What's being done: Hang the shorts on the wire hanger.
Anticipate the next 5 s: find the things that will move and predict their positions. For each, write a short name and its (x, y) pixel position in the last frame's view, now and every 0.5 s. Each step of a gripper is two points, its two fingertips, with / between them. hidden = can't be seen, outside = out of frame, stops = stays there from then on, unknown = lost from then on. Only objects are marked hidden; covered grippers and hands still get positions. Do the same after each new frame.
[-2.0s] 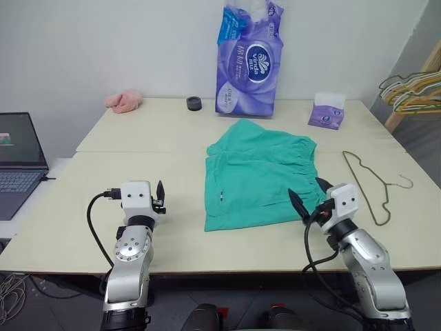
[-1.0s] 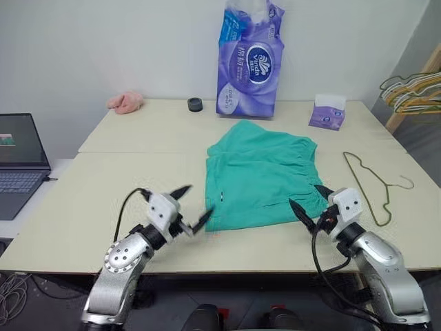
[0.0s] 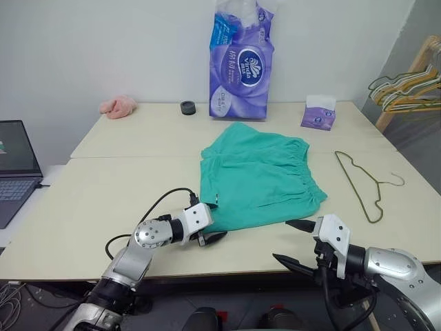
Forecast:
green shorts: (256, 181) (252, 177) (247, 169) (246, 167) (236, 197) (233, 233) (234, 236) (240, 230) (240, 233) (235, 234) (232, 235)
olive wire hanger: (366, 184) (360, 181) (351, 178) (354, 179) (351, 178) (358, 181) (357, 180) (358, 180) (357, 179) (349, 176) (340, 173)
left gripper: (218, 206)/(228, 232) (219, 214)/(223, 218) (211, 192)/(216, 196) (202, 188)/(207, 192) (185, 266)/(189, 271) (181, 314)/(185, 320) (181, 314)/(185, 321) (201, 279)/(198, 318) (233, 213)/(240, 247) (252, 181)/(259, 214) (246, 174)/(254, 206)
right gripper: (272, 254)/(285, 222) (304, 228)/(316, 197) (304, 211)/(302, 185) (298, 191)/(297, 185) (296, 211)/(296, 209) (305, 250)/(305, 247) (305, 256)/(305, 253) (329, 263)/(316, 226) (331, 203)/(348, 183) (352, 197)/(374, 193) (351, 198)/(361, 195)

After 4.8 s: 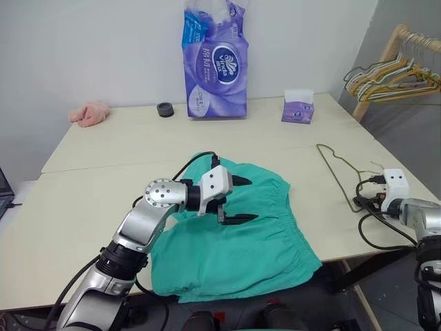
olive wire hanger: (347, 176) (329, 169) (304, 166) (258, 180) (244, 183) (242, 182) (247, 186) (252, 198) (256, 202) (259, 207) (272, 208)
left gripper: (253, 183)/(259, 216) (235, 162)/(245, 190) (215, 149)/(228, 171) (205, 177)/(214, 194) (210, 201)/(216, 215) (212, 211)/(215, 216) (213, 208)/(216, 213) (215, 212)/(217, 216) (220, 212)/(221, 218) (225, 212)/(224, 220) (222, 198)/(223, 209)
right gripper: (354, 199)/(365, 197) (347, 195)/(354, 193) (335, 189)/(337, 186) (298, 180)/(298, 177) (284, 178)/(284, 175) (283, 179)/(284, 174) (287, 189)/(290, 172) (290, 204)/(296, 182) (289, 215)/(293, 200) (288, 226)/(291, 219) (297, 235)/(299, 232)

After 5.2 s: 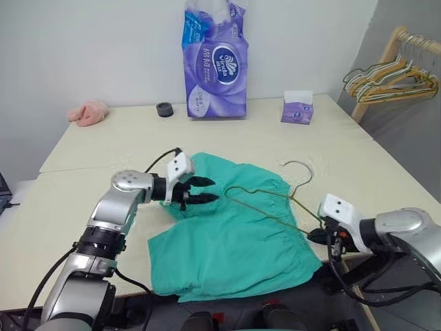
green shorts: (231, 234) (231, 234) (229, 235) (229, 235) (229, 235) (228, 236) (224, 237) (223, 237) stops
olive wire hanger: (282, 205) (334, 214) (336, 222) (320, 213) (303, 204) (286, 200) (269, 200) (256, 203) (252, 204) (252, 203) (255, 194)
left gripper: (216, 183)/(220, 197) (209, 202)/(210, 217) (216, 194)/(216, 210) (214, 191)/(216, 207) (213, 189)/(215, 204) (217, 184)/(217, 203) (223, 178)/(220, 205) (229, 182)/(224, 210) (228, 199)/(225, 214) (224, 207)/(226, 210) (224, 199)/(226, 201)
right gripper: (307, 237)/(308, 234) (342, 261)/(344, 257) (343, 273)/(345, 270) (330, 259)/(332, 256) (316, 244)/(318, 241) (304, 233)/(306, 230) (293, 226)/(295, 223) (285, 222)/(287, 218) (284, 219)/(286, 216) (299, 214)/(303, 202) (315, 223)/(325, 199)

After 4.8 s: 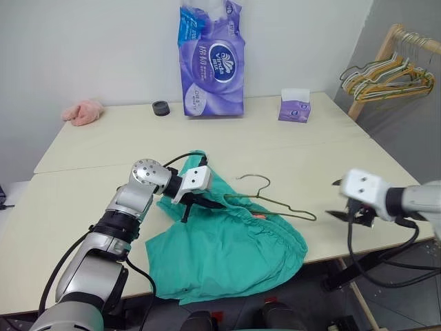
green shorts: (221, 237) (220, 237) (220, 237) (224, 237) (234, 238) (238, 239) (249, 232) (257, 232) (259, 233) stops
olive wire hanger: (256, 203) (253, 179) (252, 179) (255, 176) (250, 193) (245, 205) (253, 197) (256, 201) (260, 203) (265, 205) (267, 207)
left gripper: (225, 205)/(226, 208) (224, 188)/(225, 190) (223, 189)/(225, 191) (223, 186)/(225, 188) (217, 198)/(218, 201) (212, 204)/(213, 206) (226, 197)/(227, 199) (230, 200)/(231, 202) (232, 201)/(233, 203) stops
right gripper: (325, 211)/(331, 183) (296, 246)/(312, 230) (281, 257)/(295, 247) (294, 239)/(296, 237) (306, 230)/(309, 228) (309, 227)/(312, 225) (298, 209)/(301, 205) (288, 203)/(291, 200) (290, 212)/(292, 209) (291, 221)/(294, 218) (293, 225)/(295, 222)

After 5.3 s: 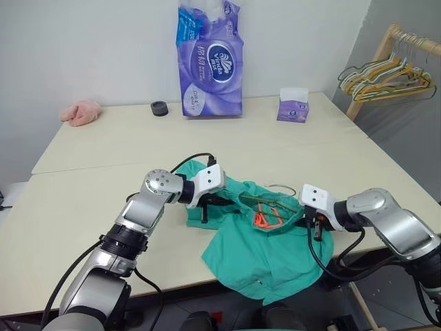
green shorts: (263, 233) (265, 235) (267, 237) (270, 238) (270, 239) (269, 239) (263, 230) (311, 219) (398, 194) (432, 188) (440, 197)
olive wire hanger: (267, 208) (275, 203) (281, 204) (287, 209) (289, 210) (287, 208) (293, 190) (343, 188) hidden hidden hidden
left gripper: (234, 201)/(235, 203) (223, 179)/(227, 196) (214, 194)/(219, 215) (212, 188)/(215, 200) (213, 184)/(214, 196) (217, 183)/(217, 197) (207, 152)/(216, 168) (284, 181)/(287, 207) (344, 160)/(347, 192) (382, 139)/(388, 177) (410, 140)/(412, 181)
right gripper: (294, 224)/(296, 221) (298, 223)/(301, 221) (304, 228)/(307, 226) (310, 234)/(312, 232) (311, 236)/(314, 233) (308, 234)/(311, 232) (305, 224)/(307, 222) (336, 226)/(338, 223) outside outside outside

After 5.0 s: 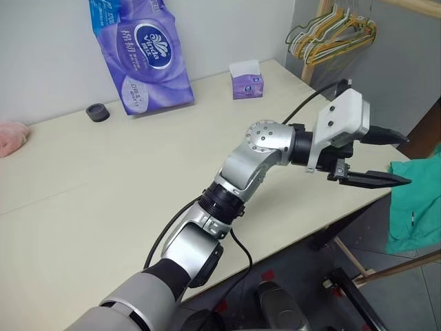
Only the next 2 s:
green shorts: (440, 197) (440, 197) (440, 210) (437, 218) (437, 258)
left gripper: (410, 140)/(412, 181) (418, 141)/(420, 181) (416, 139)/(418, 179) (331, 141)/(339, 169) (208, 153)/(225, 160)
right gripper: outside outside outside (353, 118)/(388, 104) (307, 141)/(338, 129)

